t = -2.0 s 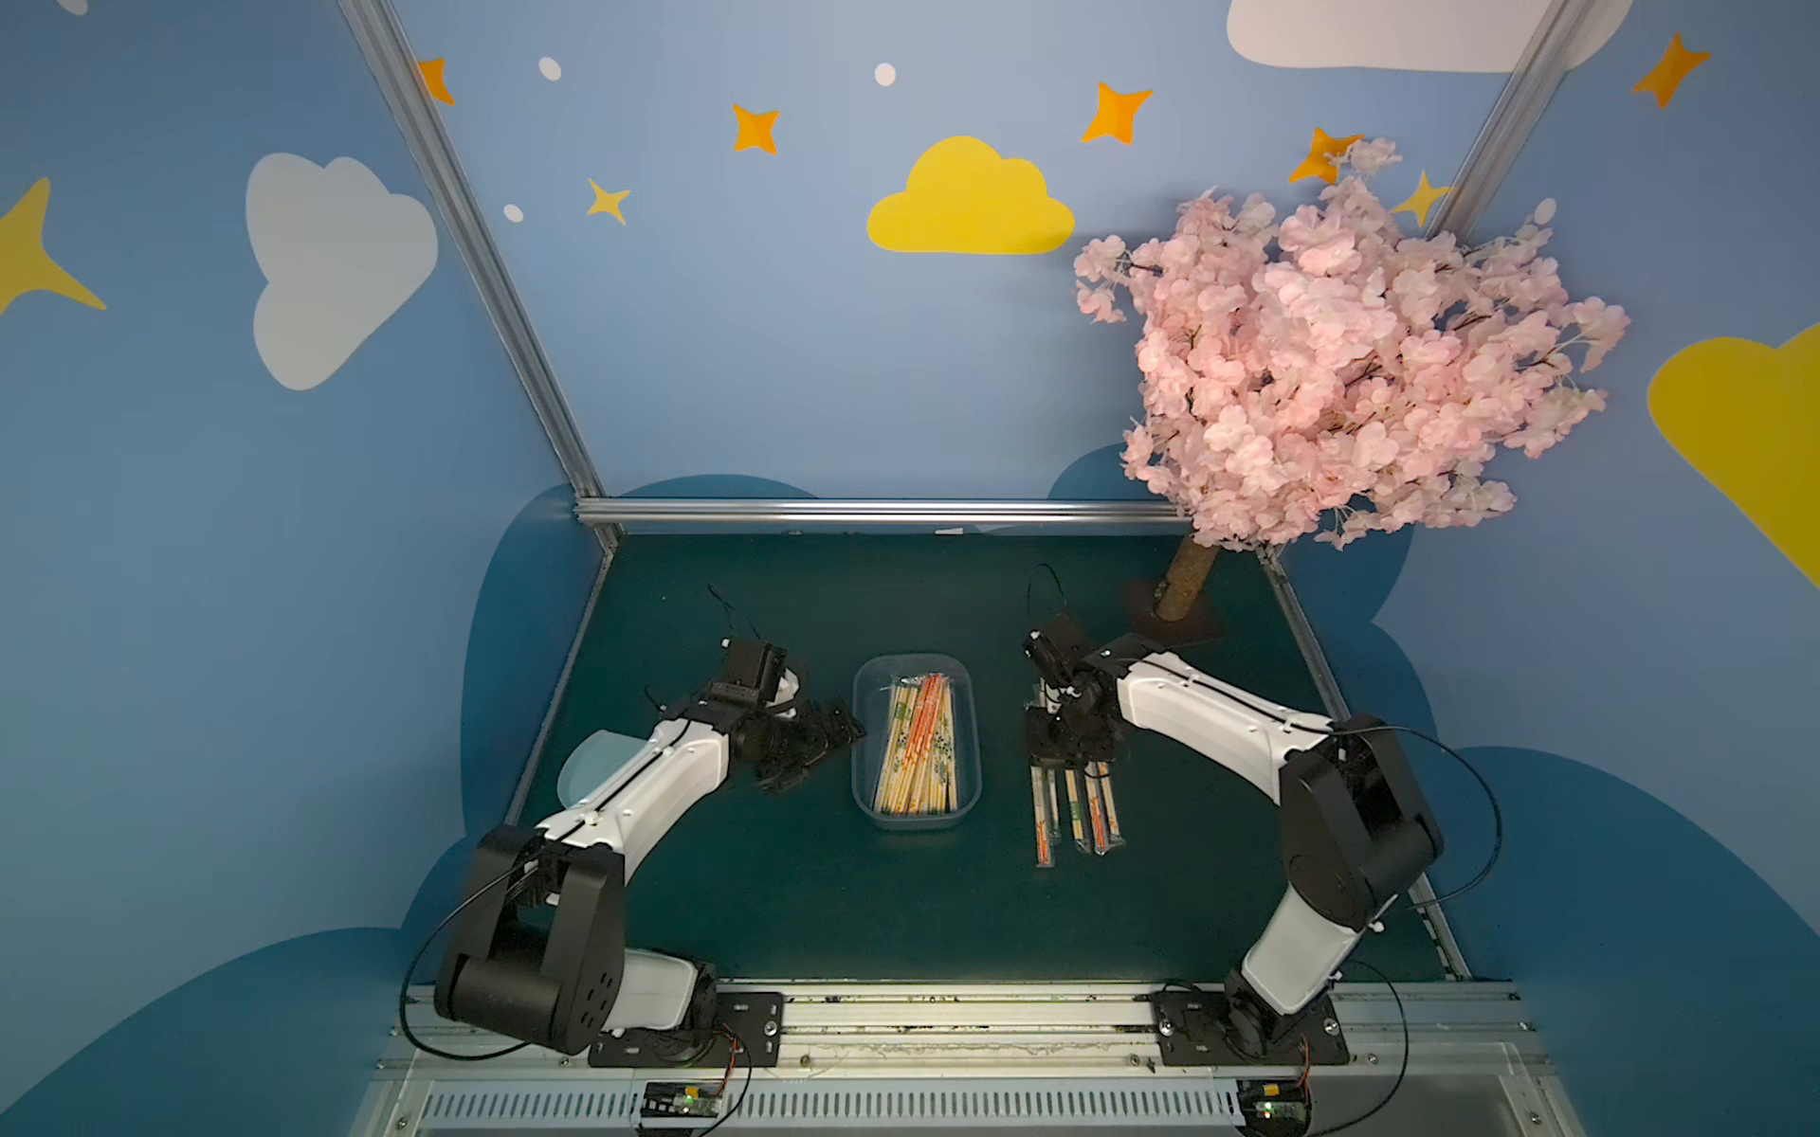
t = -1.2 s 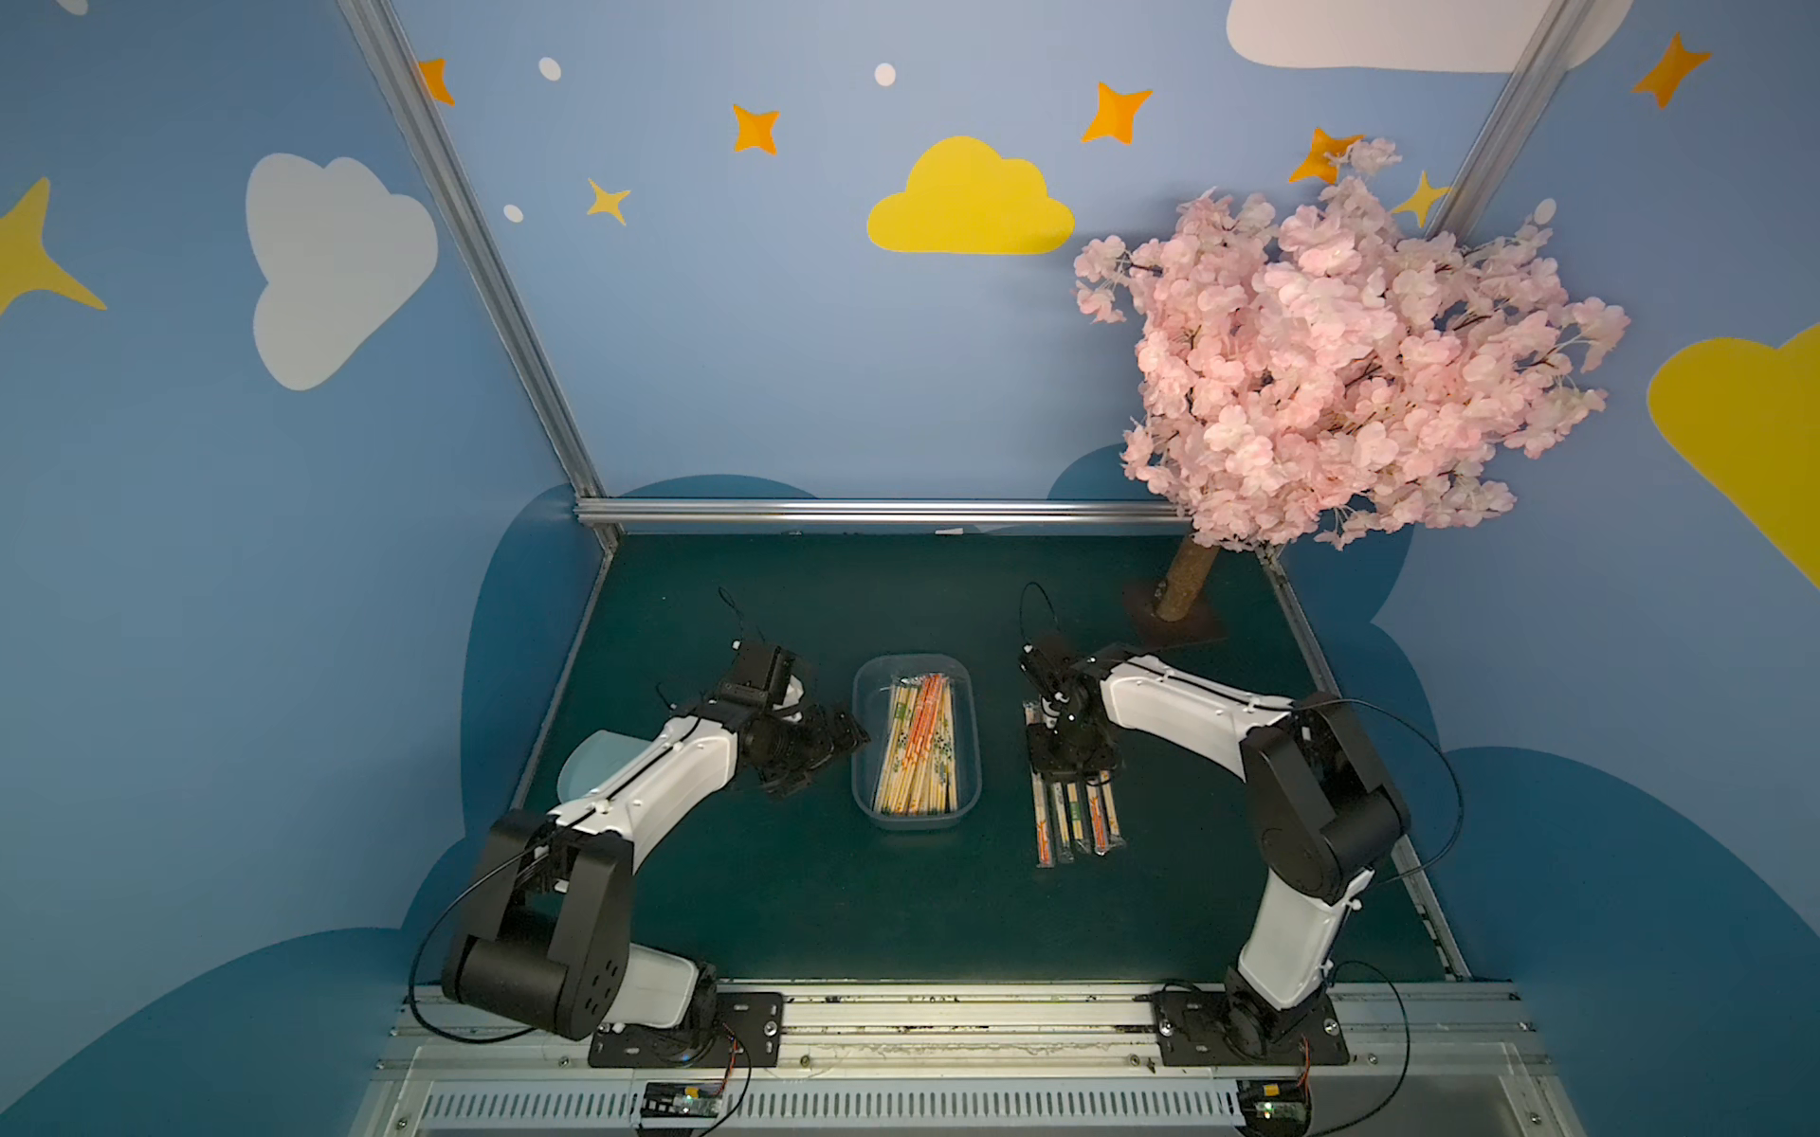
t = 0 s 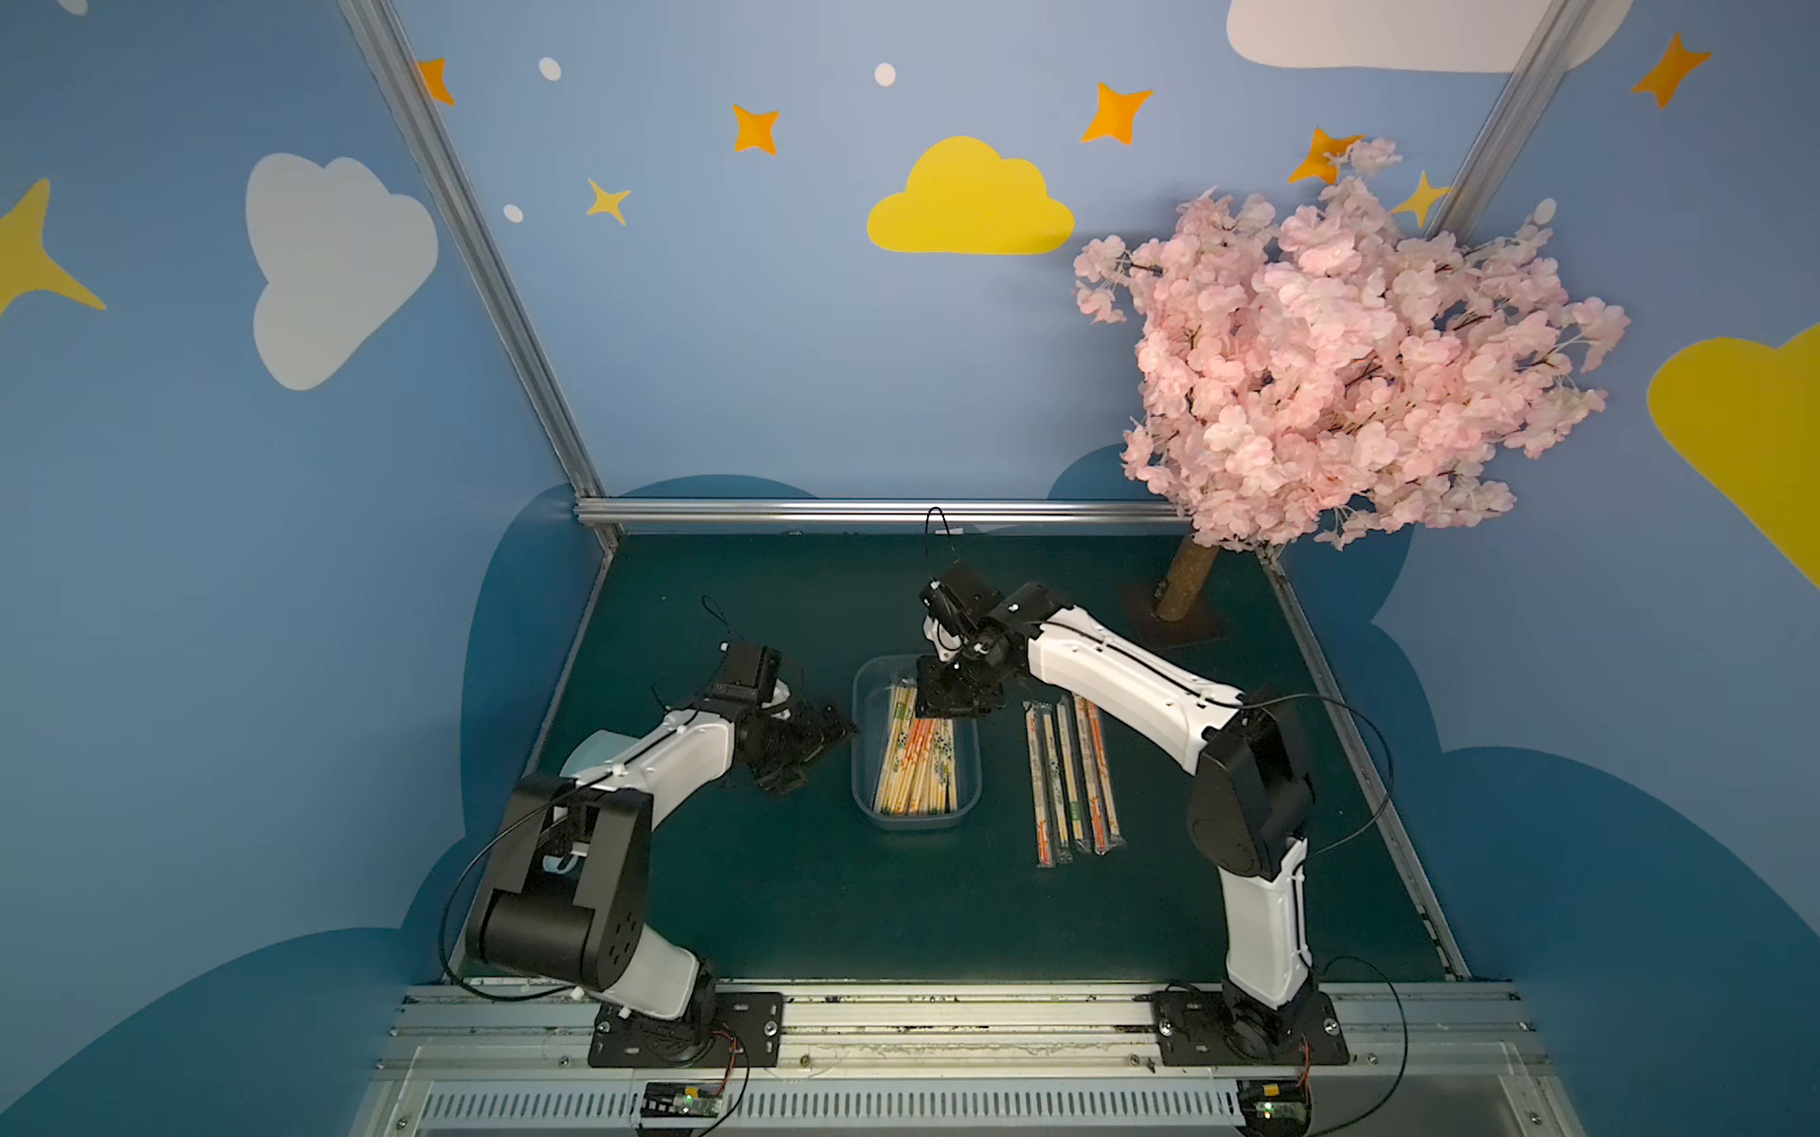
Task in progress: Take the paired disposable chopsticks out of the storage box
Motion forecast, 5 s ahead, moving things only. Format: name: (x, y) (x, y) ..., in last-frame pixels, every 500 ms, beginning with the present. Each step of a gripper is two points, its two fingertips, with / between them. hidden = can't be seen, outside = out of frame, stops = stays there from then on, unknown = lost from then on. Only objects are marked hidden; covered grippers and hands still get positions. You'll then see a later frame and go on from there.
robot's right gripper: (915, 713)/(939, 713) (904, 718)/(927, 717) (918, 737)/(935, 737) (923, 746)/(923, 746) (924, 723)/(924, 723) (939, 745)/(939, 745) (928, 740)/(952, 741) (917, 736)/(931, 737) stops

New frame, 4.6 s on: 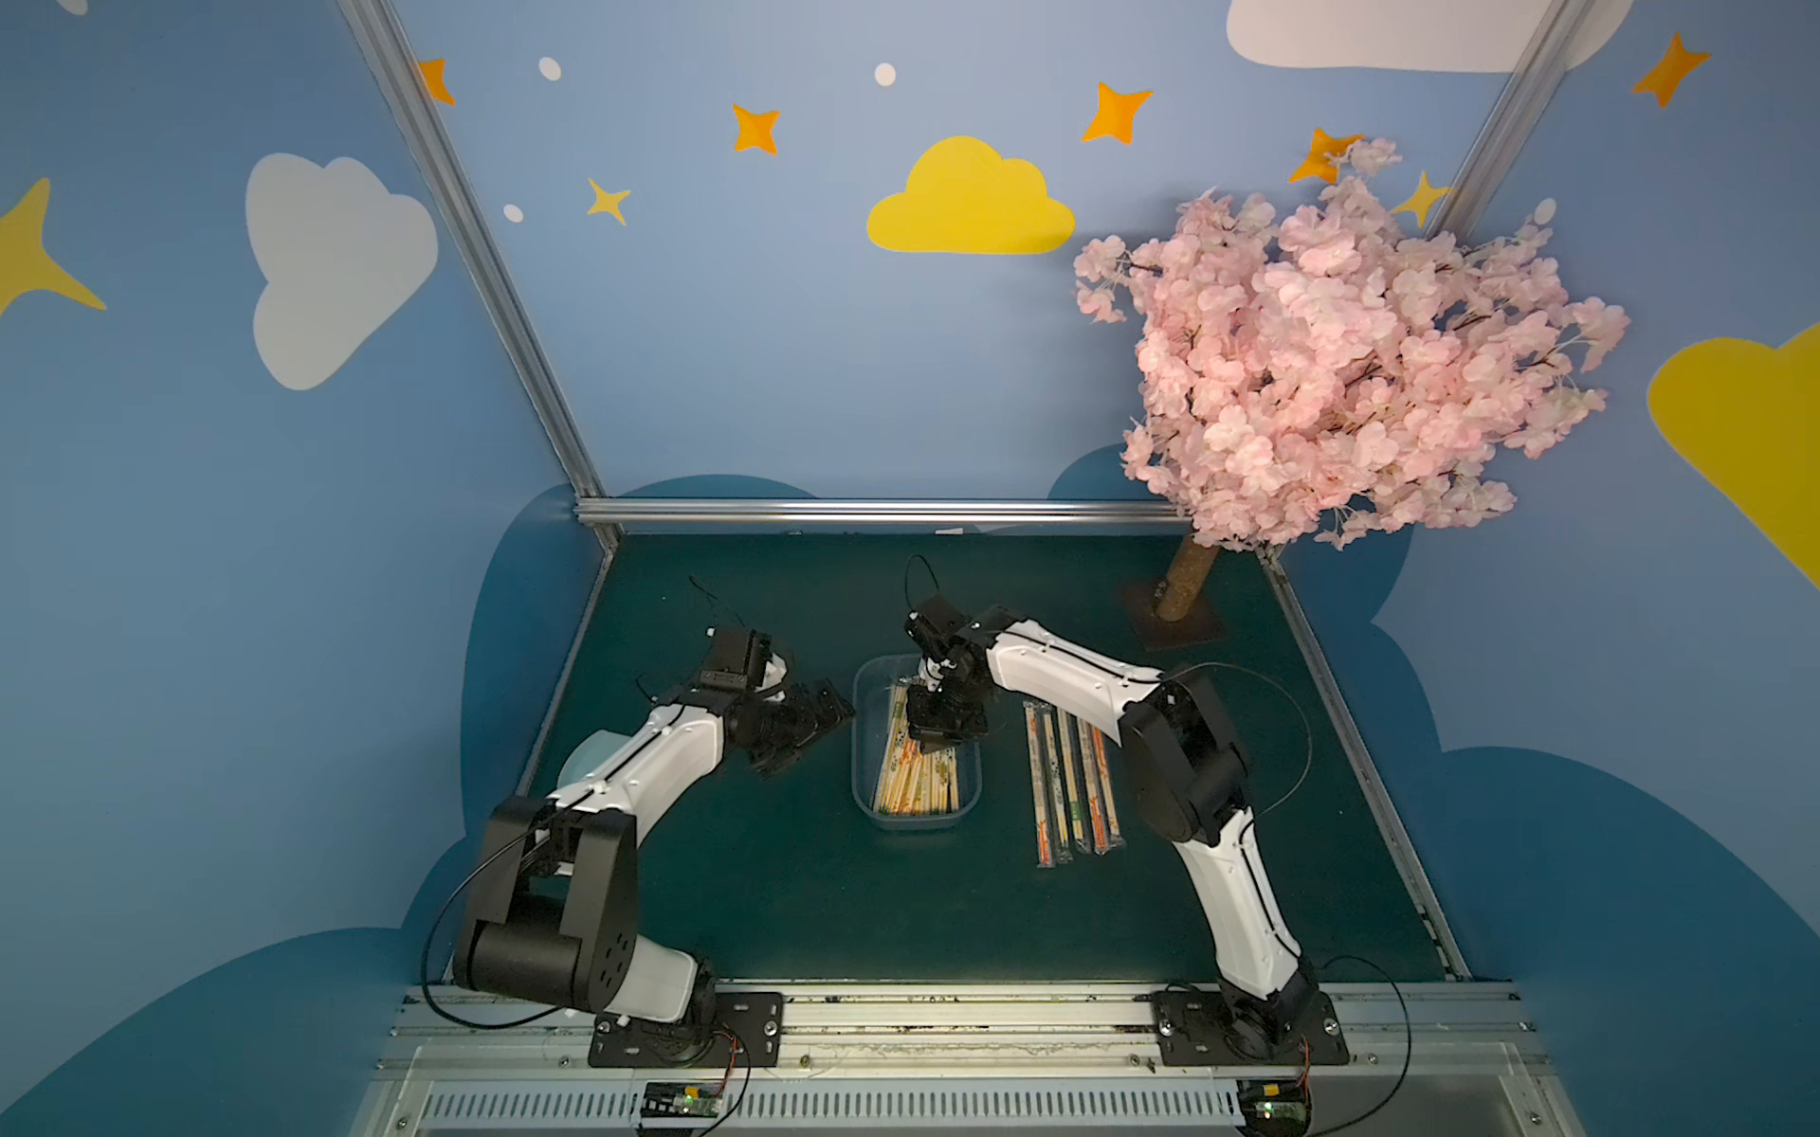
red-printed wrapped chopsticks: (930, 742) (931, 742) (932, 742) (933, 742) (936, 739) (936, 732) (966, 746) (1003, 765) (1020, 778) stops
robot's right gripper: (918, 750)/(918, 750) (913, 742)/(922, 743) (913, 744)/(924, 746) (916, 753)/(928, 755) (923, 754)/(924, 754) (925, 727)/(926, 727) (984, 711)/(985, 711) (1010, 763)/(1010, 763) (1008, 779)/(1023, 779) (985, 738)/(1001, 740) (911, 727)/(926, 730)

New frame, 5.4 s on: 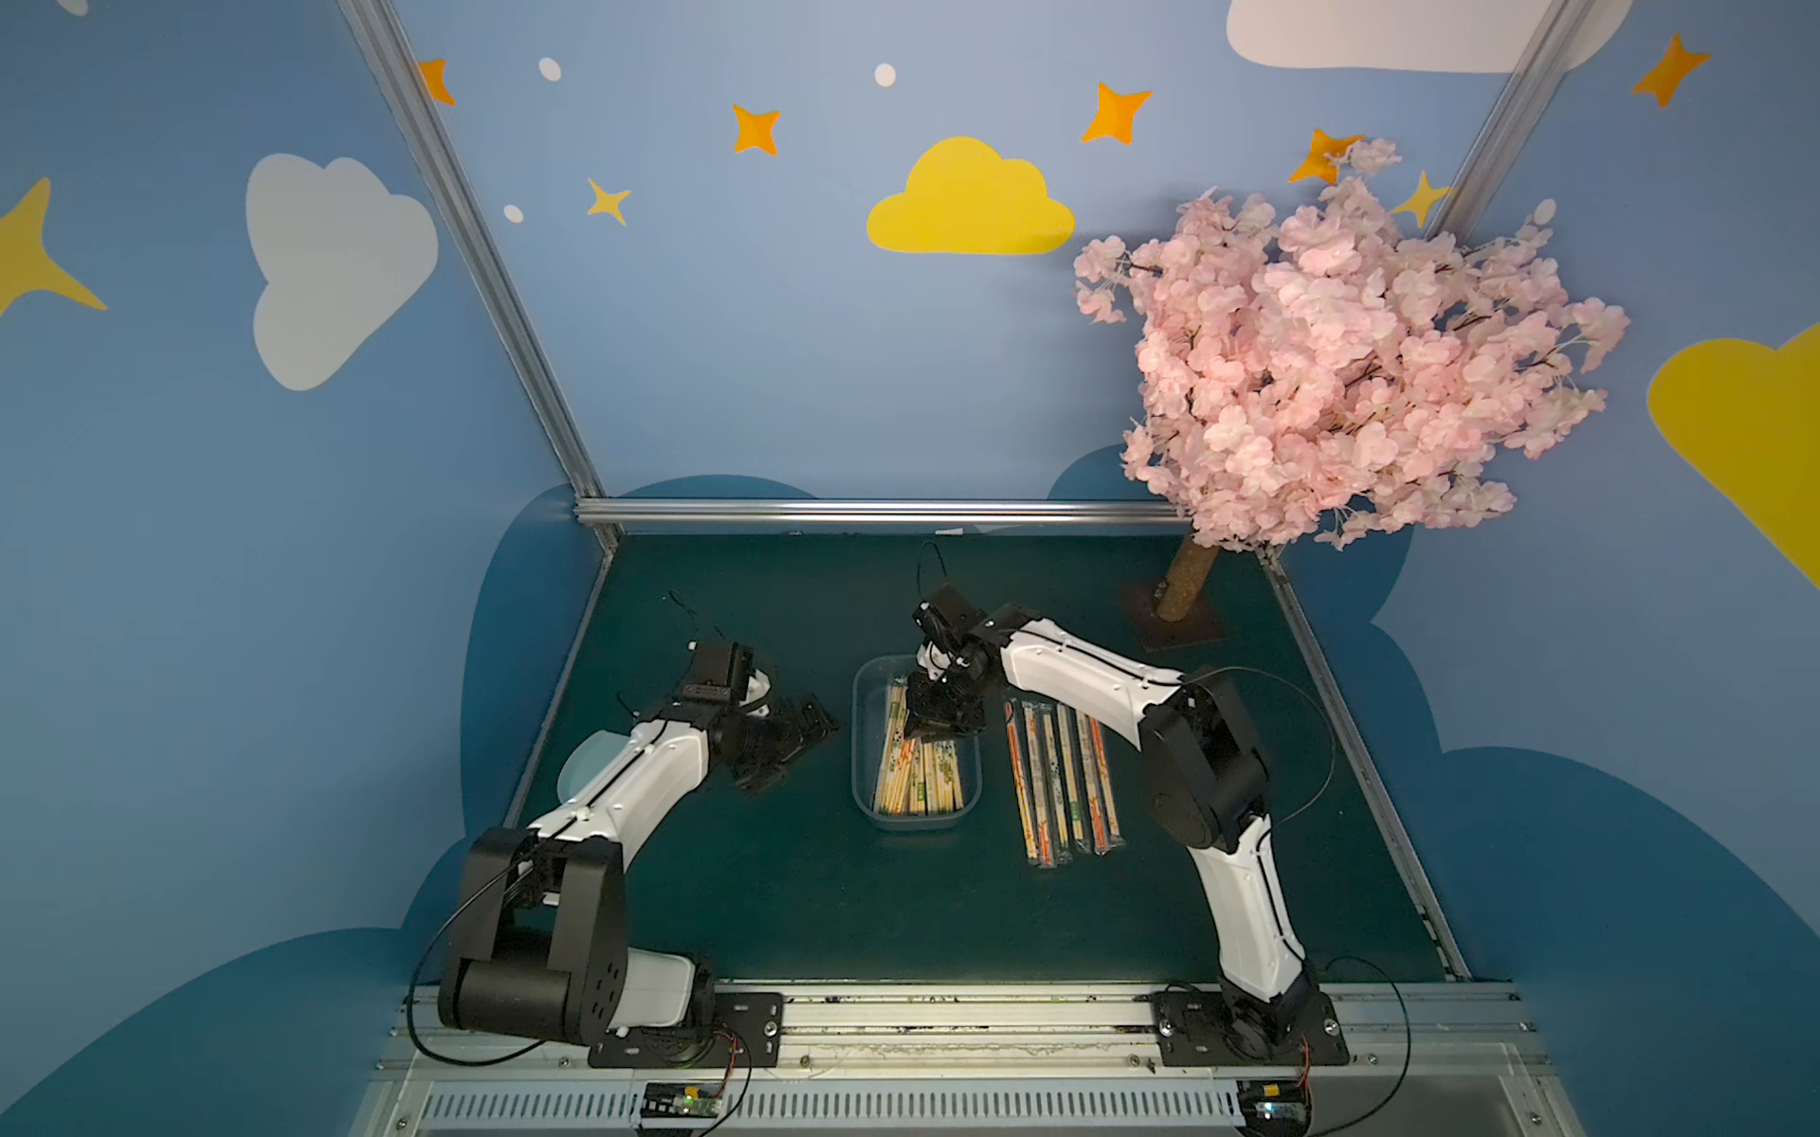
red-printed wrapped chopsticks: (910, 739) (909, 740) (907, 742) (904, 742) (899, 739) (900, 741) (903, 741) (924, 736) (973, 728) (1007, 773) (1004, 793)
robot's right gripper: (903, 735)/(918, 738) (902, 743)/(913, 745) (913, 741)/(914, 741) (909, 729)/(912, 730) (898, 730)/(910, 734) (888, 734)/(904, 737) (897, 742)/(897, 742) (898, 712)/(898, 712) (966, 711)/(966, 712) (997, 757)/(998, 757) (992, 772)/(1007, 773)

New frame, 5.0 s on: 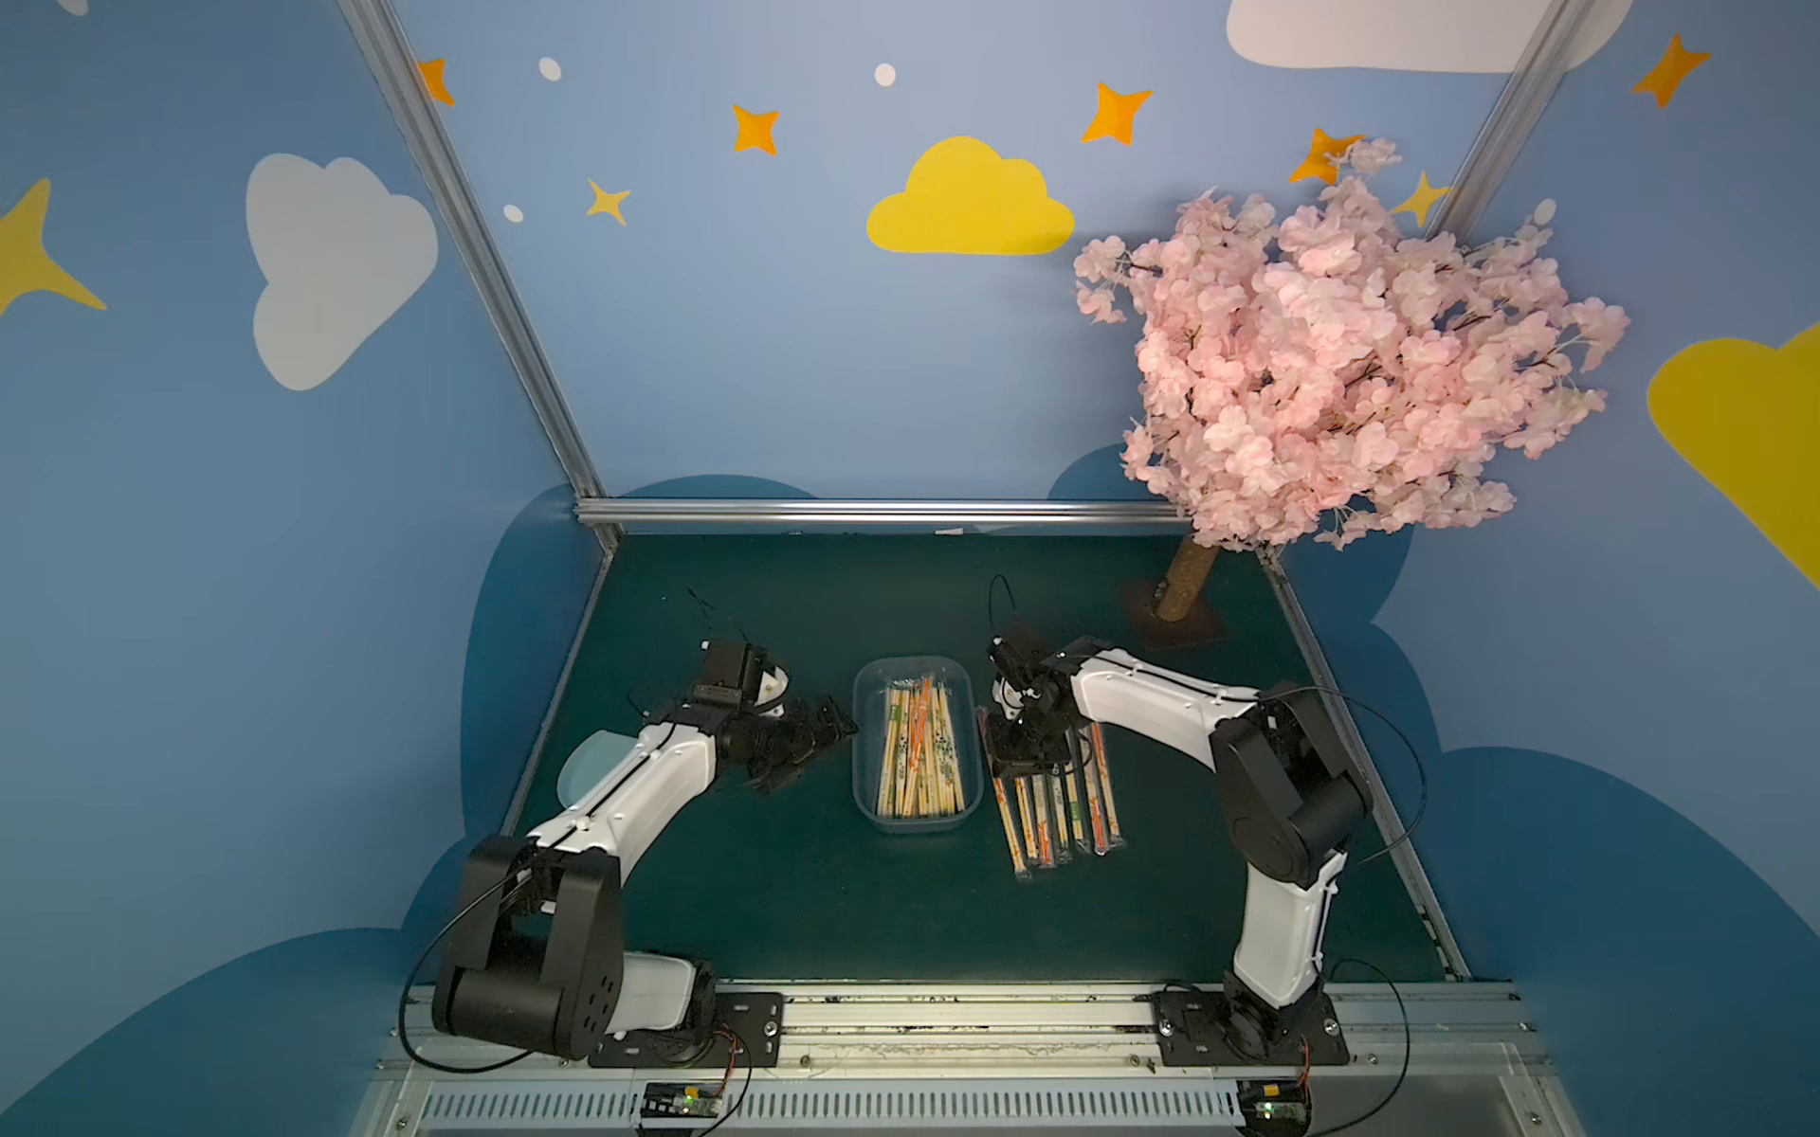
red-printed wrapped chopsticks: (927, 745) (927, 745) (927, 745) (927, 745) (927, 745) (927, 745) (929, 745) (939, 733) (1048, 708) (1143, 741) (1135, 767)
robot's right gripper: (992, 772)/(1007, 773) (956, 711)/(972, 712) (912, 743)/(929, 744) (905, 743)/(920, 744) (907, 747)/(910, 747) (917, 723)/(918, 723) (921, 727)/(924, 727) (930, 730)/(930, 730) (1028, 679)/(1029, 679) (1141, 729)/(1142, 729) (1128, 751)/(1129, 751)

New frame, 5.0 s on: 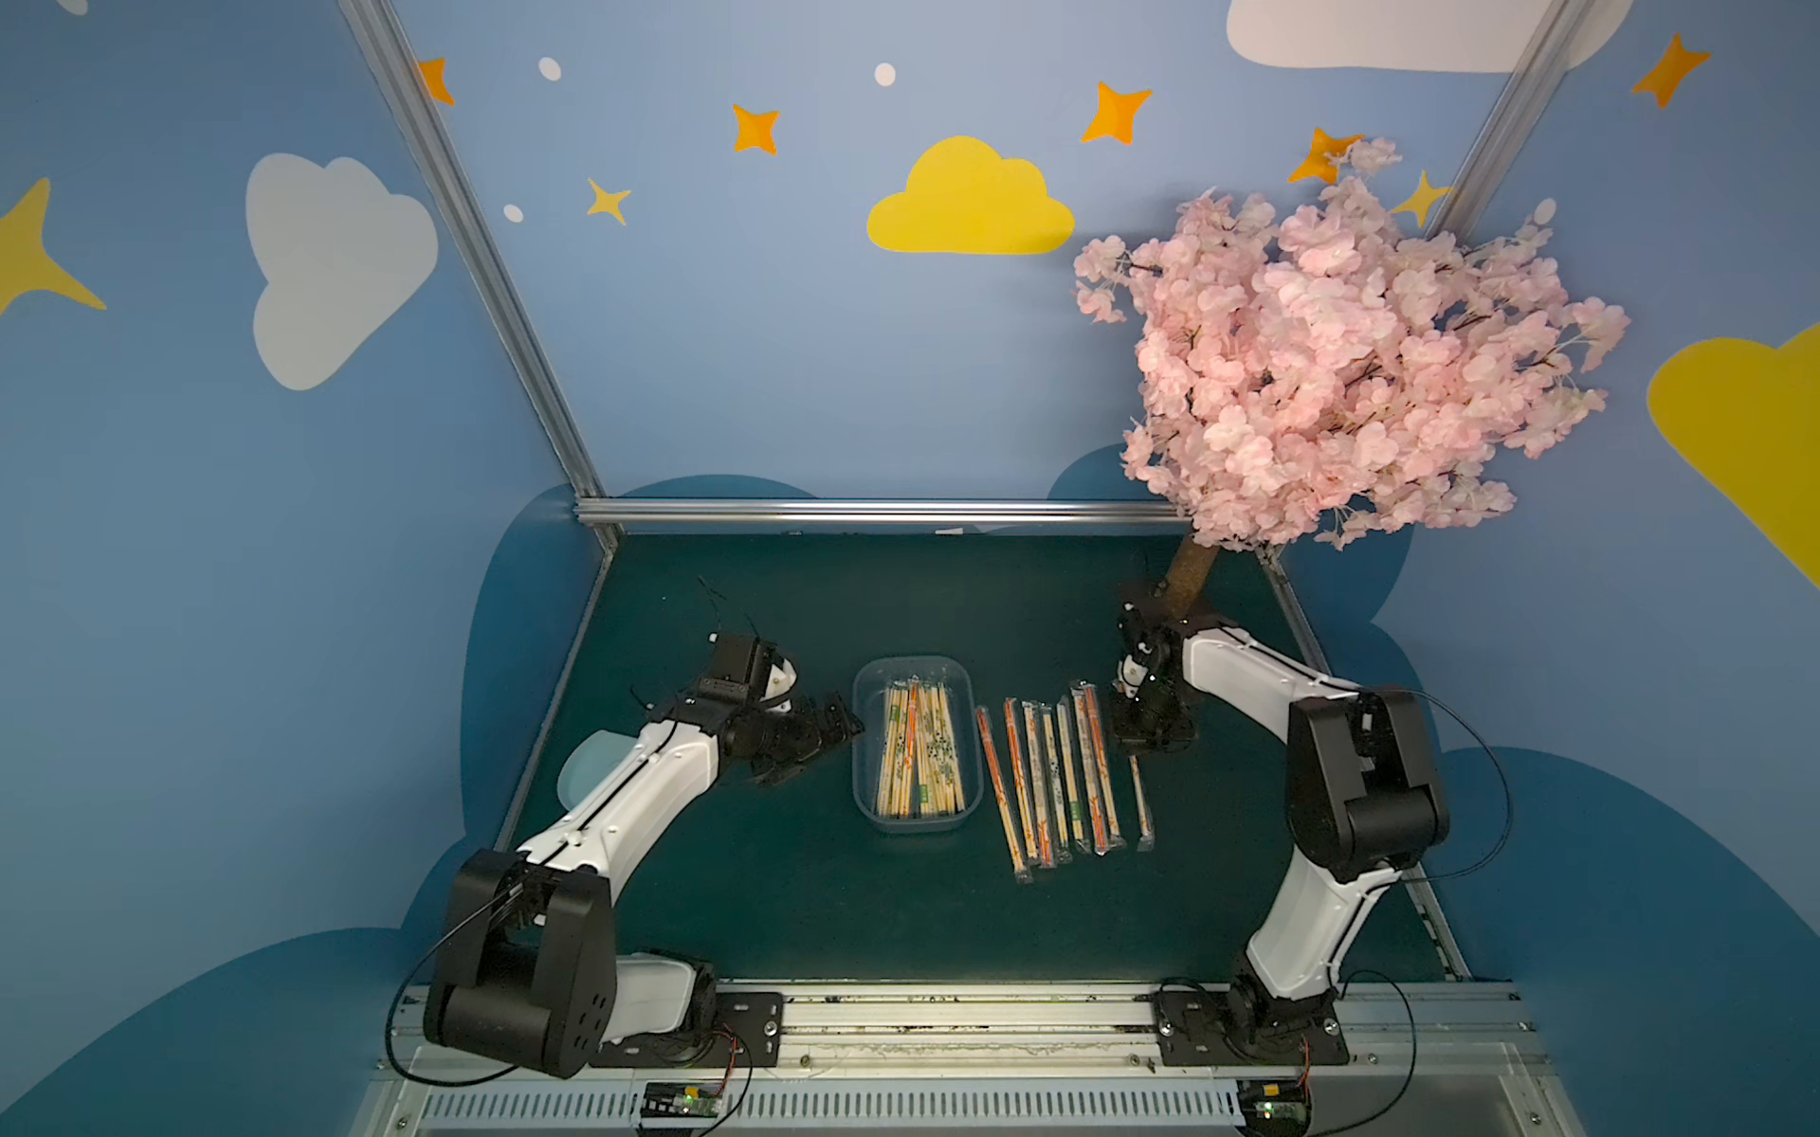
green-printed wrapped chopsticks: (919, 748) (919, 748) (919, 748) (919, 748) (919, 748) (919, 748) (919, 748) (955, 744) (991, 741) (999, 750) (976, 772)
robot's right gripper: (1128, 751)/(1129, 751) (1106, 735)/(1125, 737) (976, 689)/(994, 691) (909, 730)/(926, 728) (917, 734)/(932, 731) (920, 741)/(928, 739) (920, 743)/(924, 742) (923, 727)/(924, 726) (984, 691)/(985, 691) (989, 749)/(990, 749) (959, 771)/(960, 771)

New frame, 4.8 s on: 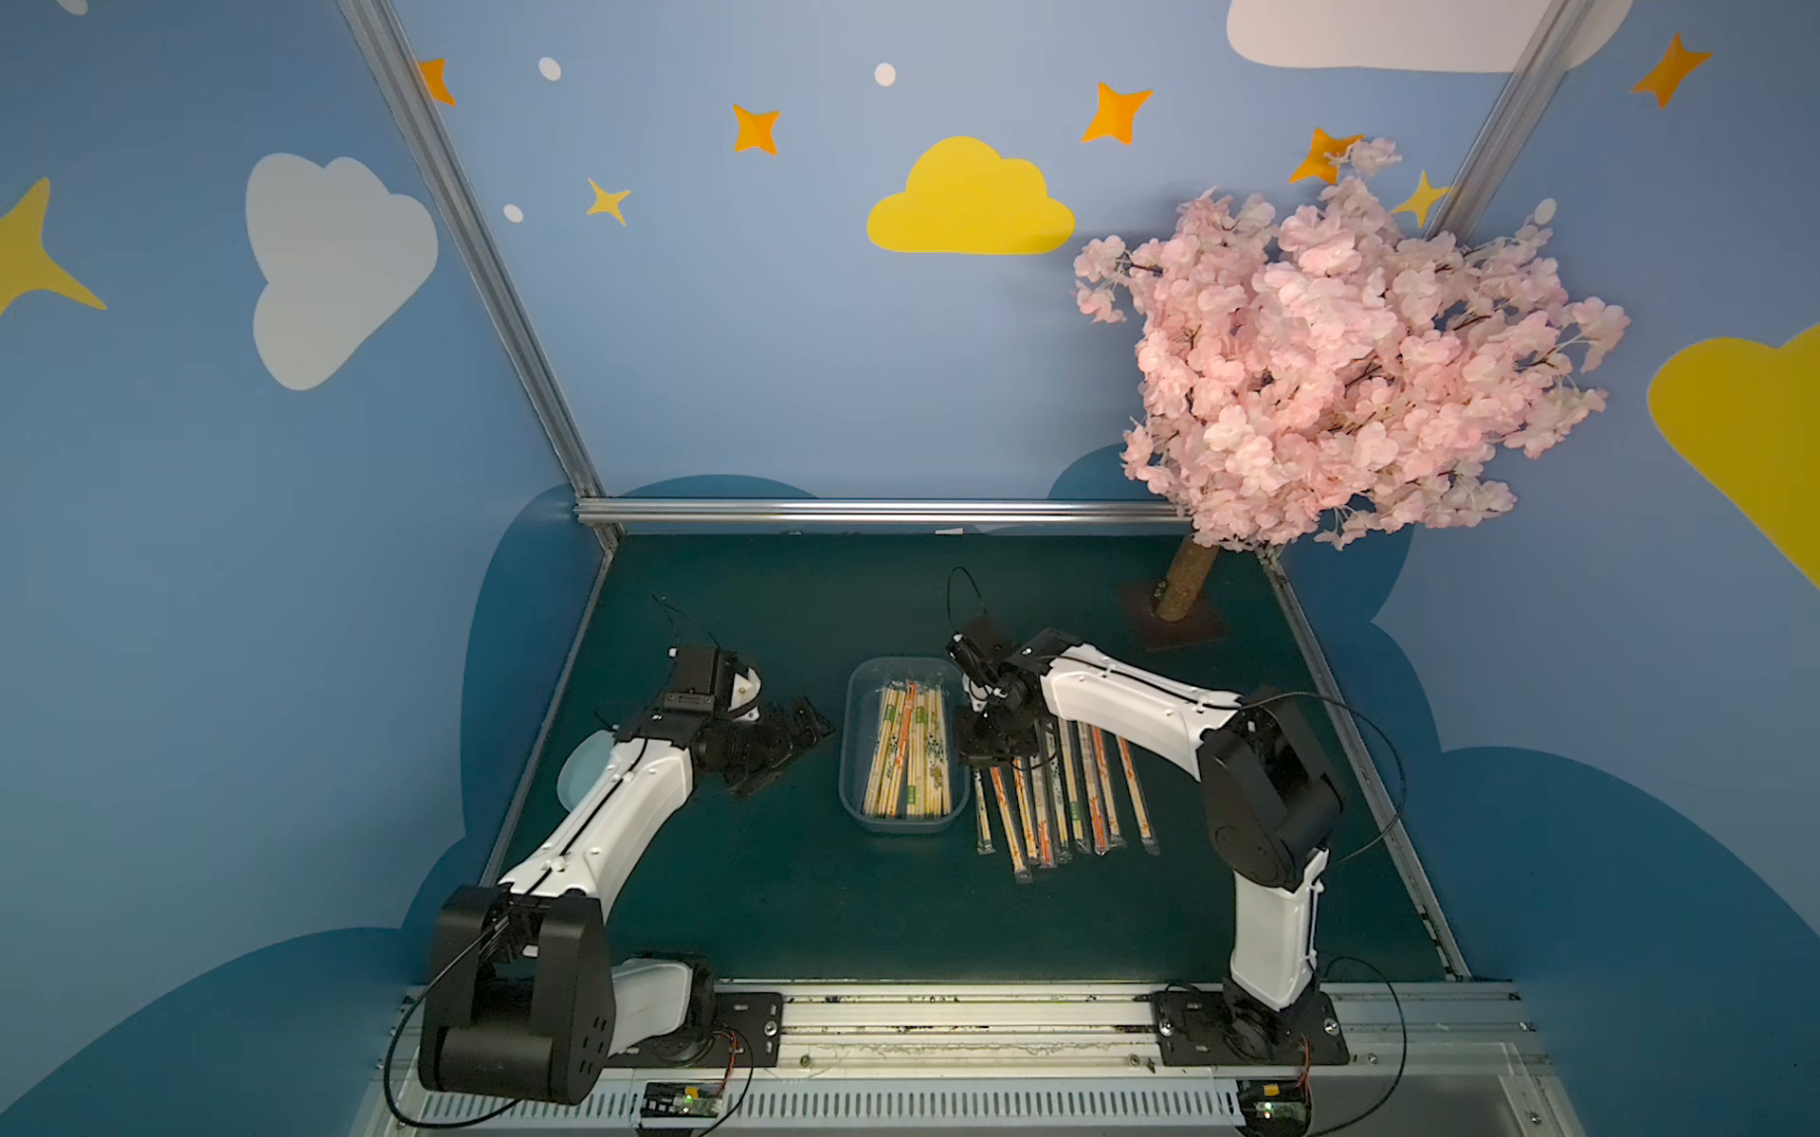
robot's right gripper: (968, 764)/(968, 764) (963, 771)/(963, 771) (963, 771)/(981, 771) (917, 695)/(934, 694) (900, 723)/(917, 722) (868, 742)/(885, 741) (860, 744)/(875, 745) (871, 743)/(871, 743) (893, 722)/(893, 722) (923, 721)/(936, 721) (922, 730)/(933, 729)

